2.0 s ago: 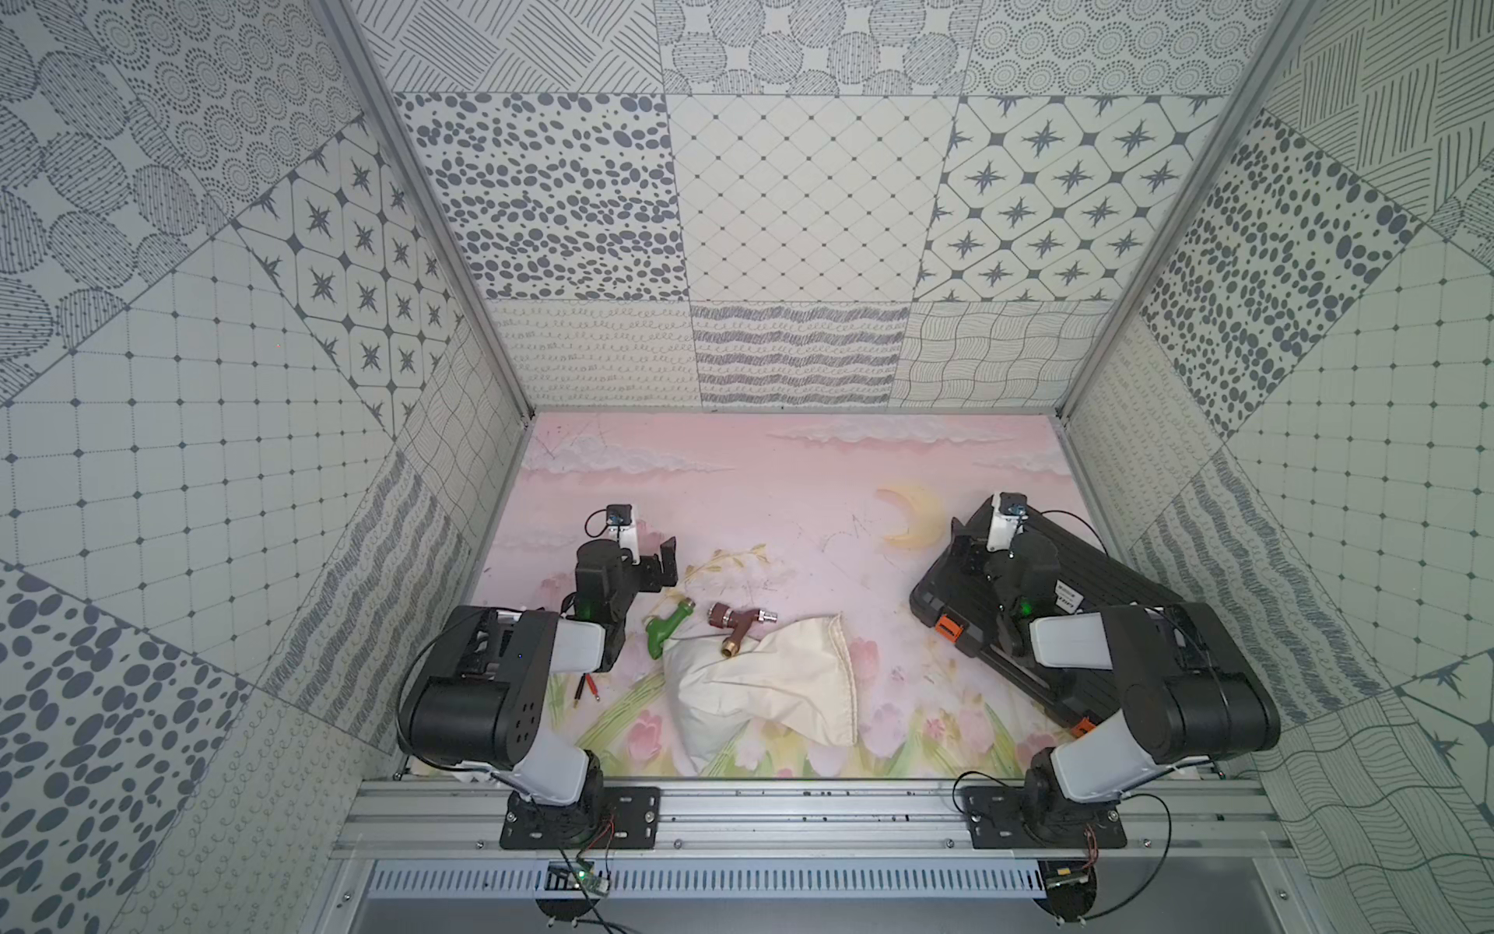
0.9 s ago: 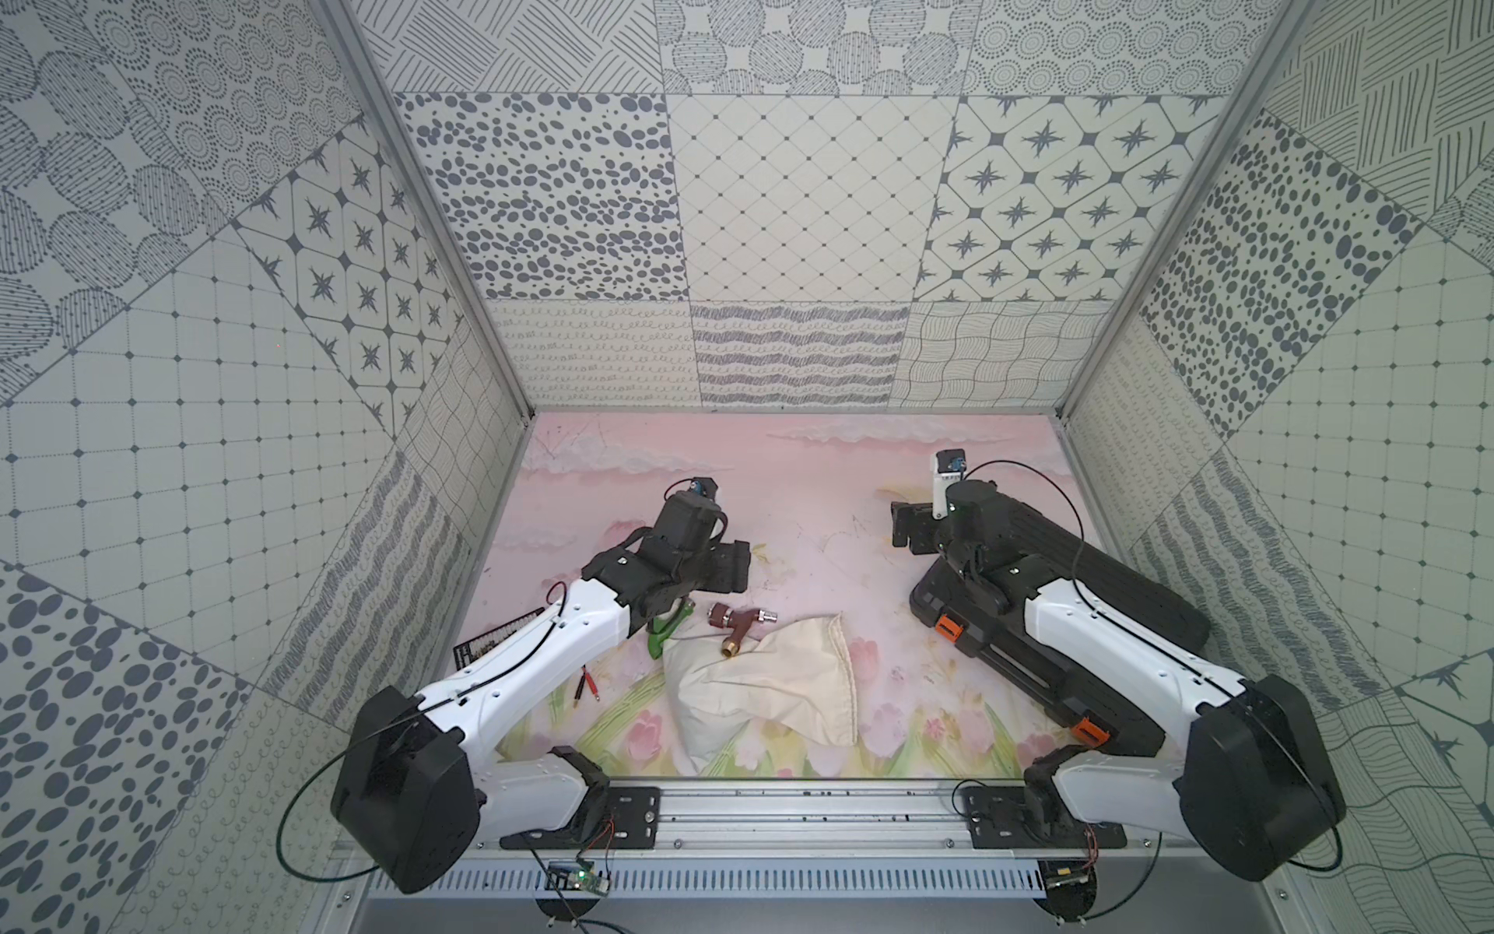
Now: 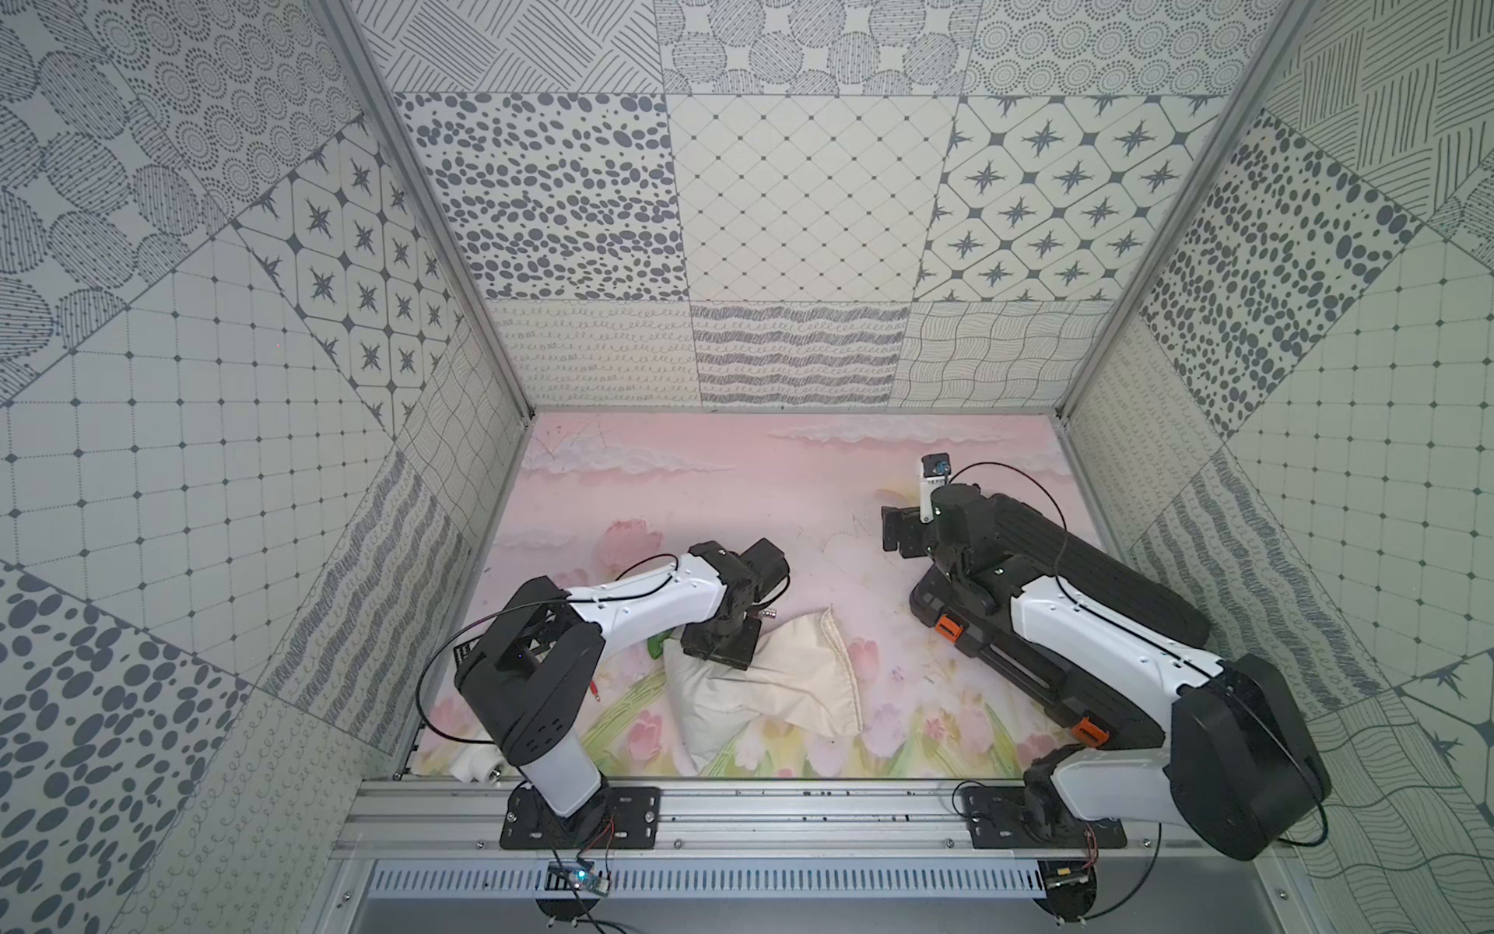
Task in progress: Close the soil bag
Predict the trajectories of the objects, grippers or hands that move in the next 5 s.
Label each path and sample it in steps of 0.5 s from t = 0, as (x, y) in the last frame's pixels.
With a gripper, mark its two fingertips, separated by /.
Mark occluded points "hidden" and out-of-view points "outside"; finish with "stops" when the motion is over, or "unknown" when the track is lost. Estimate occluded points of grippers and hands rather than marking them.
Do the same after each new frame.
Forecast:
white cloth drawstring bag: (763, 684) (763, 686) (763, 686) (763, 686) (763, 686) (763, 686) (783, 629) (825, 521) (820, 483) (806, 506) (819, 500)
green spray nozzle: (668, 623) (668, 623) (665, 623) (640, 627) (626, 632) (623, 633) (623, 633) (623, 633) hidden hidden hidden
robot's left gripper: (716, 651)/(744, 657) (721, 637)/(752, 644) (730, 630)/(753, 635) (673, 620)/(688, 619) (621, 609)/(642, 600) (671, 587)/(717, 581) (688, 581)/(735, 577) (689, 537)/(742, 538) (696, 547)/(746, 550) (717, 573)/(765, 582) (718, 565)/(766, 572)
robot's right gripper: (883, 511)/(939, 504) (879, 514)/(934, 507) (878, 515)/(933, 507) (872, 520)/(926, 512) (851, 556)/(900, 541) (814, 627)/(854, 604) (821, 626)/(822, 625) (831, 430)/(833, 429) (813, 441)/(815, 440) (744, 464)/(775, 459) (860, 431)/(909, 423)

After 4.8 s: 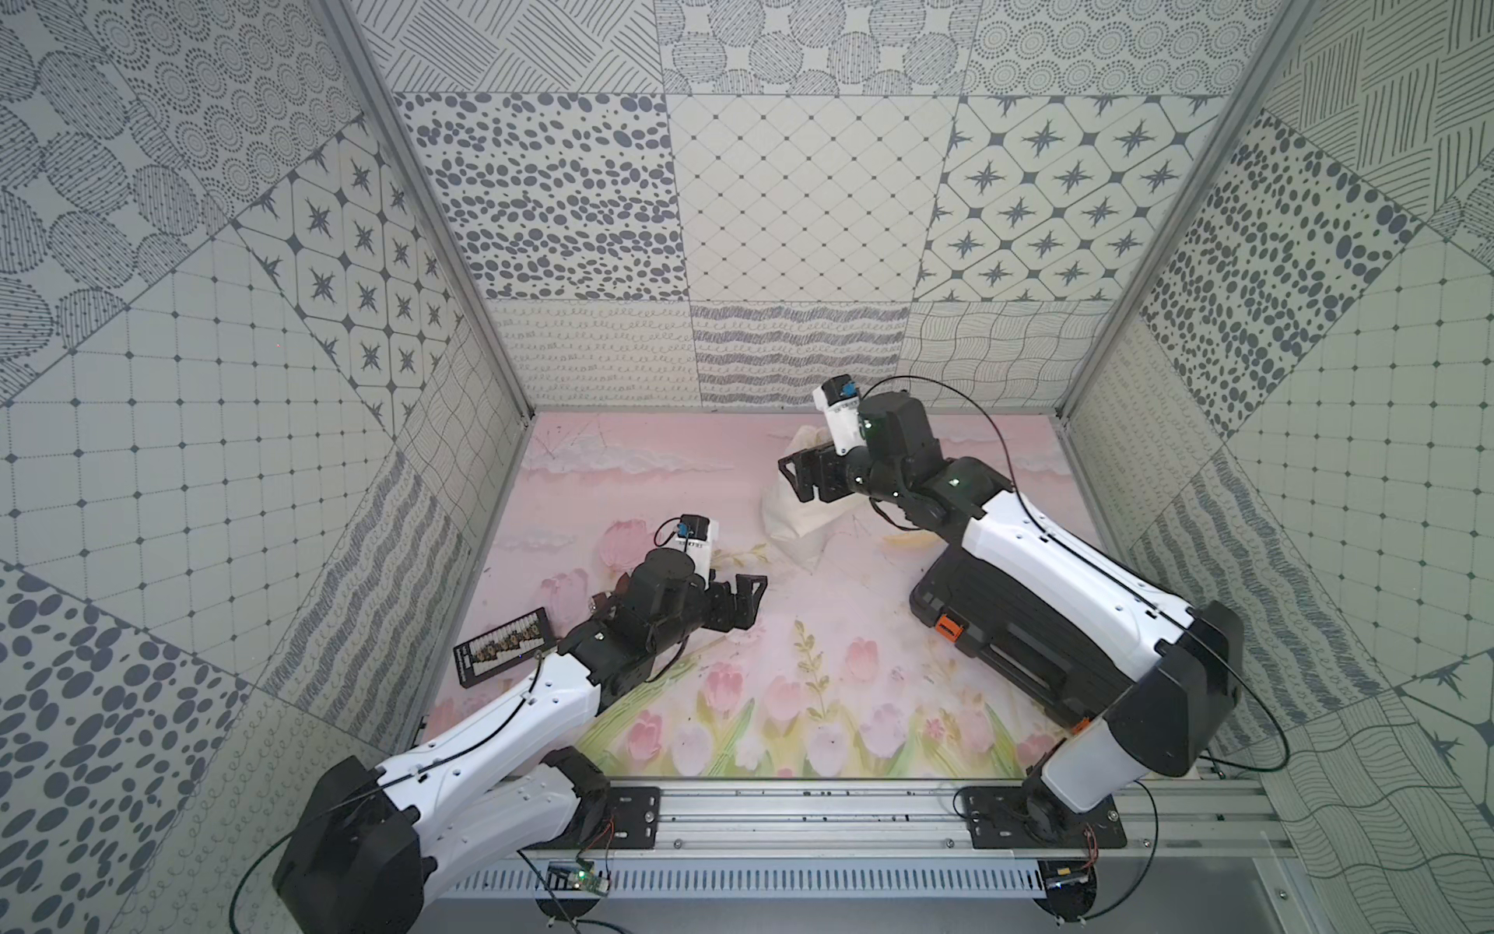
white cloth drawstring bag: (812, 502) (828, 498) (831, 499) (786, 519) (764, 529) (767, 539) stops
robot's left gripper: (715, 568)/(764, 576) (725, 564)/(773, 570) (731, 563)/(779, 569) (705, 562)/(754, 563) (682, 569)/(729, 568) (734, 581)/(765, 583) (752, 583)/(781, 585) (757, 581)/(788, 584) (760, 553)/(794, 564) (770, 538)/(812, 571) (809, 545)/(809, 545)
robot's right gripper: (782, 464)/(831, 448) (901, 459)/(947, 462) (885, 502)/(915, 506) (779, 558)/(803, 555) (720, 595)/(751, 584) (806, 574)/(836, 559) (820, 590)/(838, 582) (827, 586)/(828, 585) (826, 526)/(828, 525) (823, 527)/(825, 526) (827, 521)/(837, 516)

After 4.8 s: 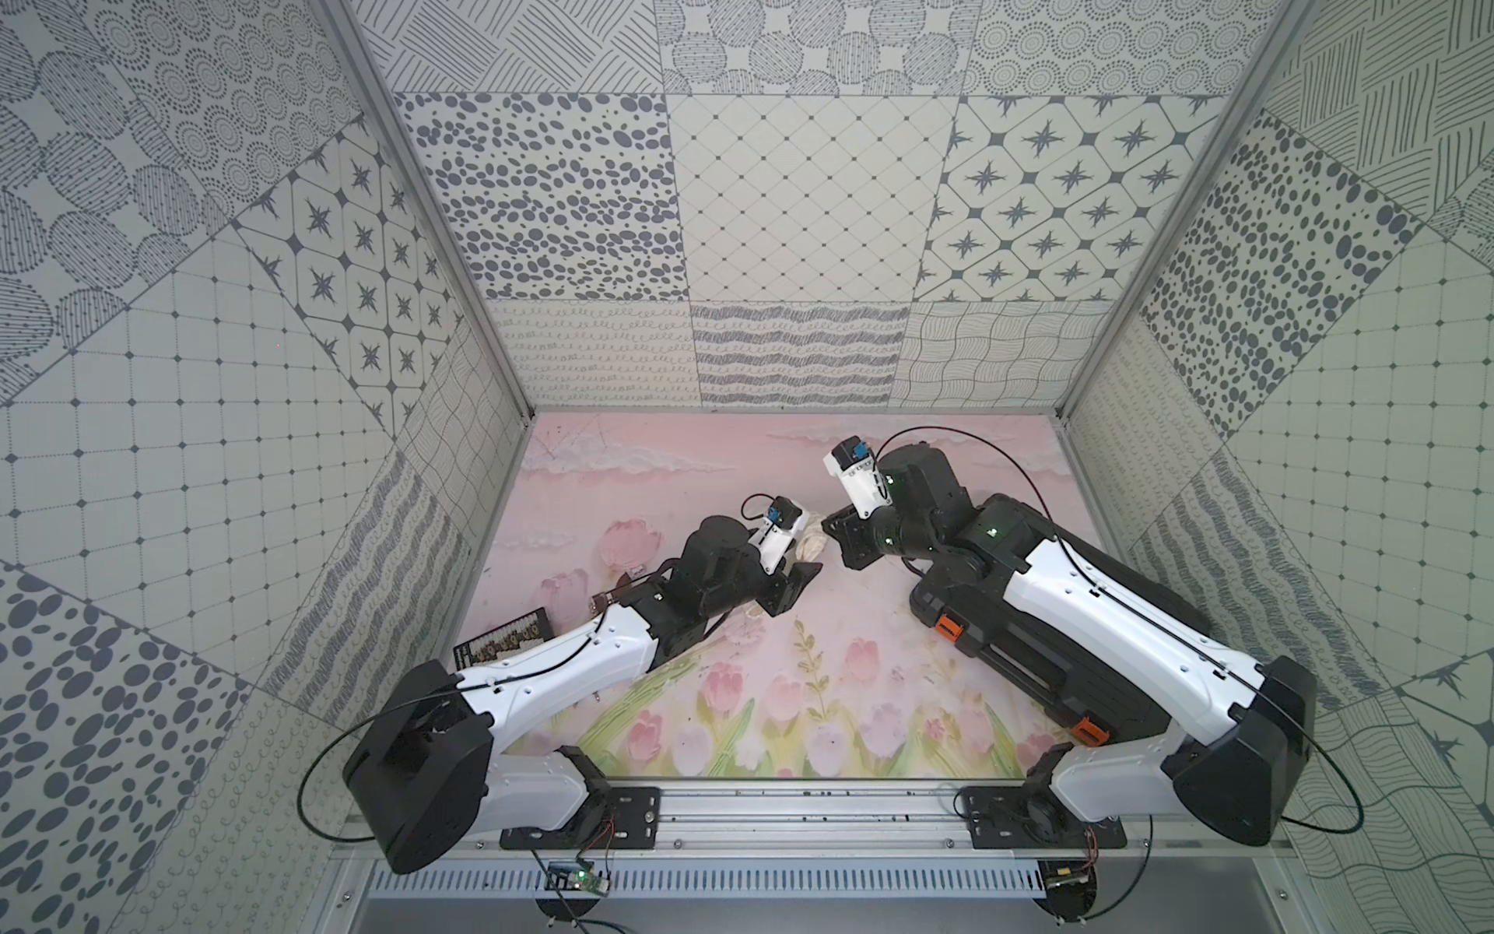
robot's left gripper: (794, 538)/(819, 560) (803, 535)/(803, 536) (801, 530)/(802, 530) (800, 529)/(800, 529) (799, 531)/(800, 531) (801, 545)/(802, 546) (767, 537)/(789, 555) (818, 484)/(843, 508) (856, 495)/(856, 495) (841, 520)/(843, 522) (829, 531)/(832, 533)
robot's right gripper: (822, 527)/(824, 526) (839, 516)/(845, 513) (848, 540)/(873, 525) (821, 564)/(840, 540) (838, 535)/(839, 533) (855, 526)/(856, 525) (862, 480)/(863, 479) (854, 483)/(855, 482) (860, 482)/(861, 481) (865, 483)/(867, 482) (883, 474)/(885, 474)

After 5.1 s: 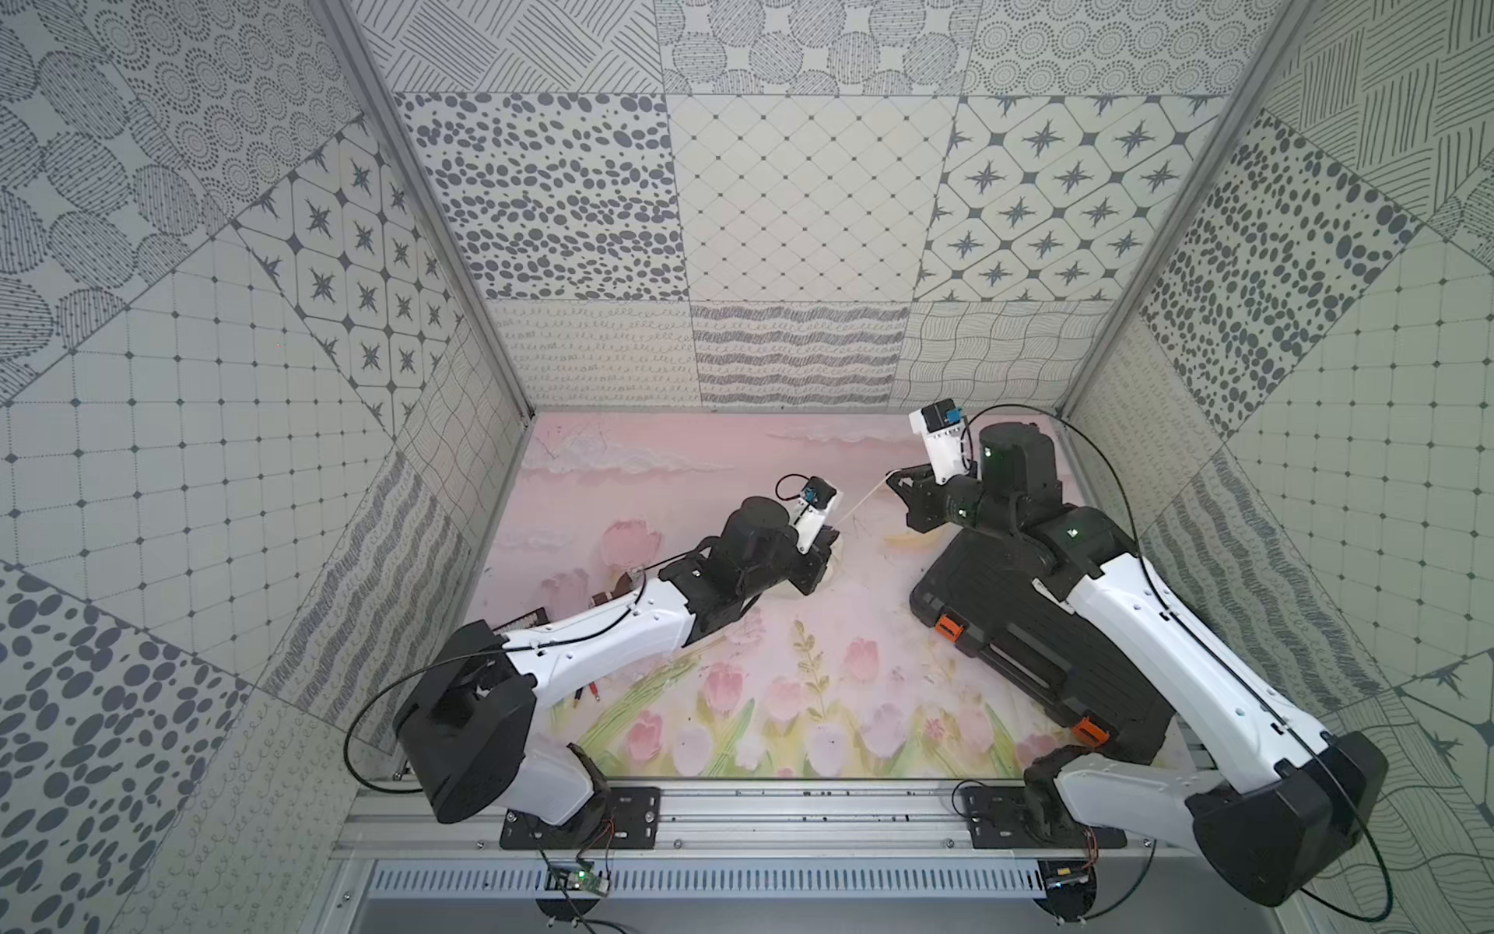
white cloth drawstring bag: (787, 553) (791, 549) (808, 530) (815, 544) (819, 546) (822, 570) (803, 563) (783, 557) (785, 581) stops
robot's left gripper: (828, 531)/(831, 534) (813, 526)/(821, 532) (793, 529)/(823, 552) (849, 478)/(882, 506) (885, 496)/(888, 499) (885, 546)/(888, 549) (878, 559)/(883, 565) (815, 547)/(816, 548) (756, 576)/(773, 585) (811, 520)/(839, 542) (859, 522)/(859, 522)
robot's right gripper: (892, 474)/(893, 474) (914, 462)/(915, 462) (905, 421)/(906, 420) (886, 444)/(887, 444) (892, 449)/(893, 448) (913, 462)/(914, 462) (944, 446)/(946, 446) (930, 444)/(931, 444) (880, 461)/(881, 460) stops

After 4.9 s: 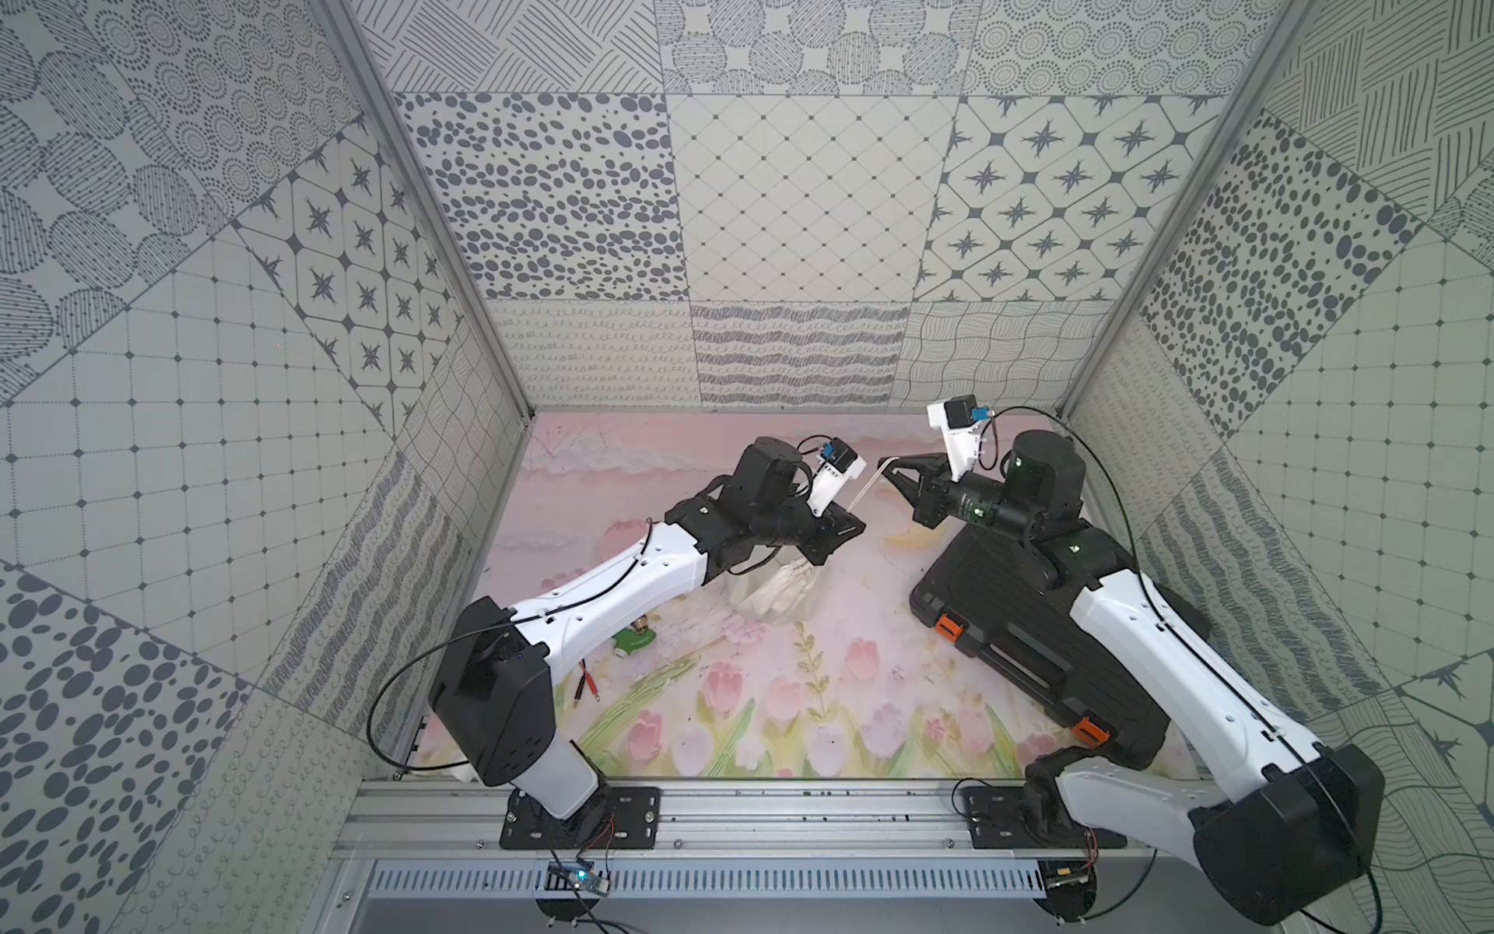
robot's left gripper: (856, 516)/(862, 521) (850, 547)/(850, 547) (846, 569)/(846, 569) (855, 574)/(855, 574) (853, 562)/(855, 562) (837, 547)/(839, 548) (835, 551)/(838, 553) (833, 538)/(835, 539) (774, 463)/(775, 464) (787, 520)/(797, 527) (802, 512)/(827, 533)
robot's right gripper: (879, 465)/(880, 465) (879, 476)/(880, 476) (887, 495)/(888, 494) (898, 491)/(899, 491) (913, 485)/(914, 485) (917, 484)/(918, 484) (920, 485)/(921, 485) (928, 488)/(929, 488) (887, 445)/(888, 444) (889, 457)/(890, 456) (908, 432)/(909, 432)

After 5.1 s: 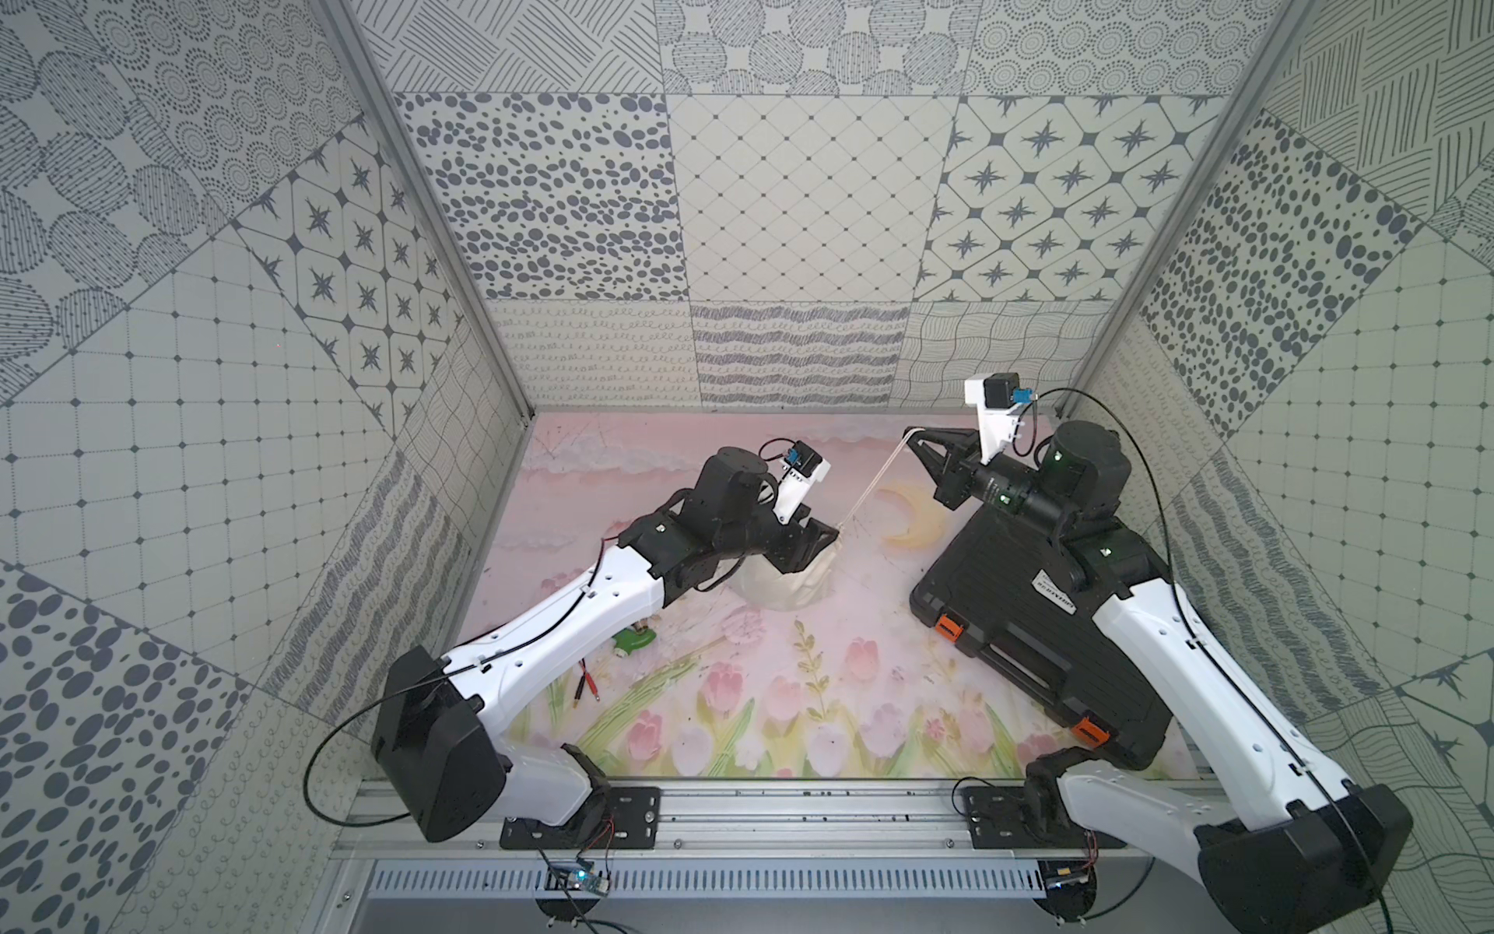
white cloth drawstring bag: (780, 567) (781, 567) (788, 578) (797, 596) (807, 606) (816, 602) (821, 592) (824, 579) (783, 597) (742, 614) (759, 616)
robot's left gripper: (809, 507)/(835, 529) (851, 498)/(864, 510) (864, 515)/(866, 517) (861, 560)/(861, 561) (865, 576)/(866, 578) (881, 566)/(884, 570) (880, 566)/(884, 571) (851, 597)/(852, 598) (772, 554)/(773, 555) (742, 570)/(773, 588) (812, 504)/(841, 527)
robot's right gripper: (906, 433)/(907, 432) (902, 435)/(904, 434) (902, 437)/(904, 436) (881, 452)/(882, 452) (888, 471)/(890, 471) (912, 458)/(914, 458) (914, 460)/(915, 460) (917, 406)/(919, 406) (890, 390)/(891, 390) (857, 405)/(858, 404) (852, 425)/(853, 424)

